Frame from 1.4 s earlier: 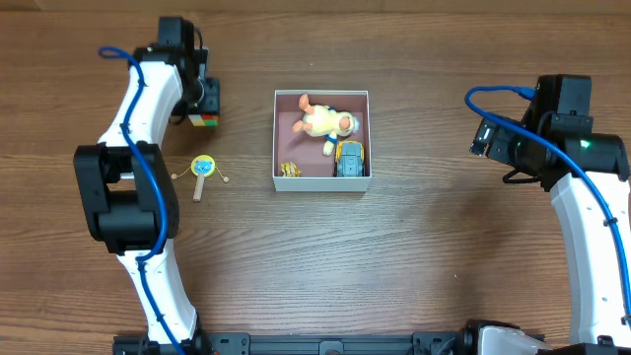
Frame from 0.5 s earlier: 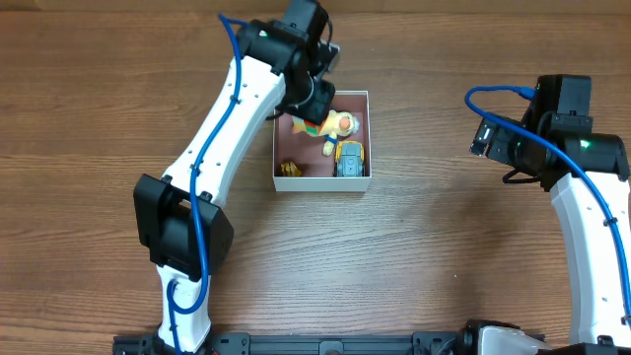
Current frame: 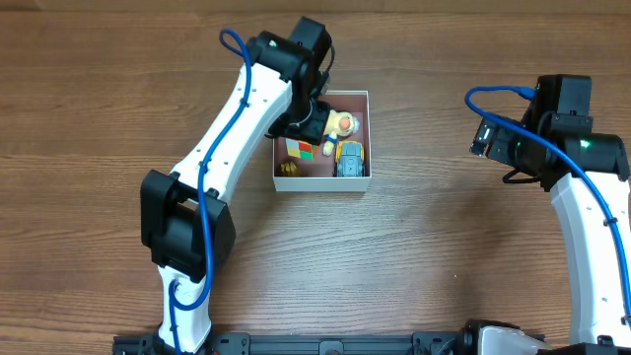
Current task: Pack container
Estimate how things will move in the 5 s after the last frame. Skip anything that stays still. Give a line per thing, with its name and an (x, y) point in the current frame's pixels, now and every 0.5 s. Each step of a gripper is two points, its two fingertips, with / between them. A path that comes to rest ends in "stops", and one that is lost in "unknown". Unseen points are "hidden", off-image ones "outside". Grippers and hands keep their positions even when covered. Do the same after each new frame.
robot's left gripper: (296, 137)/(318, 142) (295, 147)/(318, 153) (285, 145)/(328, 155) (244, 106)/(296, 114) (202, 131)/(256, 135) (160, 146)/(215, 138) (185, 182)/(234, 175) (178, 180)/(223, 173) (184, 187)/(228, 182) stops

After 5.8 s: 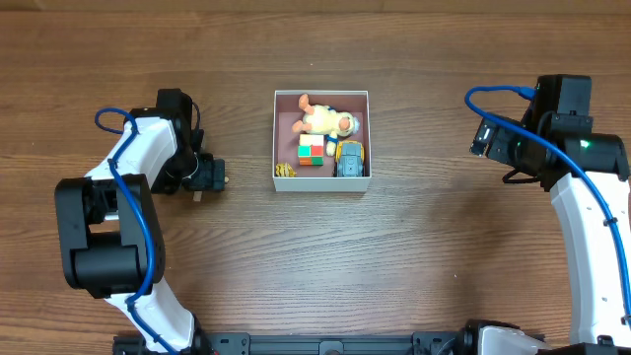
yellow rattle drum with wooden handle: (201, 174) (201, 174) (201, 174) (201, 174) (201, 174) (200, 174) (197, 167) (213, 114) (341, 130) (338, 136) (338, 136)
robot's left gripper: (175, 192)/(218, 190) (179, 191)/(214, 190) (180, 192)/(213, 190) (183, 194)/(212, 193) (191, 193)/(204, 192) (194, 193)/(201, 192) (193, 187)/(197, 186) (216, 135)/(219, 135) (322, 116)/(335, 121) (304, 115)/(349, 134) (253, 114)/(311, 133)

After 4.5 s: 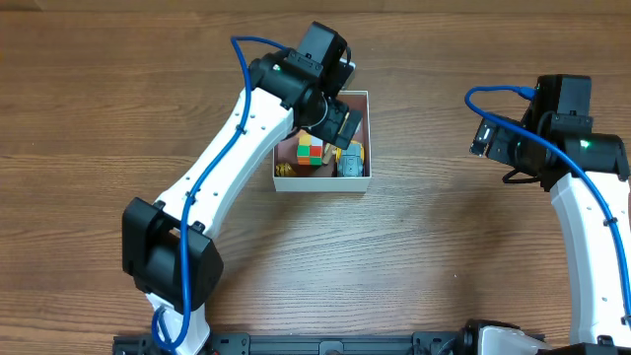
robot's left gripper: (304, 115)/(349, 134) (253, 114)/(311, 133) (246, 179)/(305, 203) (252, 188)/(309, 208) (271, 163)/(319, 188) (198, 175)/(252, 194) (188, 175)/(244, 194) (175, 180)/(232, 195) (187, 192)/(238, 204) stops

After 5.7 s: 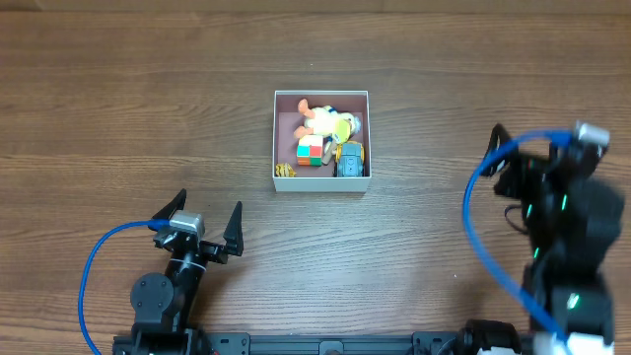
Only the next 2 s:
robot's right gripper: (496, 129)/(550, 142) (458, 184)/(508, 184) (454, 190)/(503, 188) (448, 194)/(496, 194) (448, 194)/(496, 194)

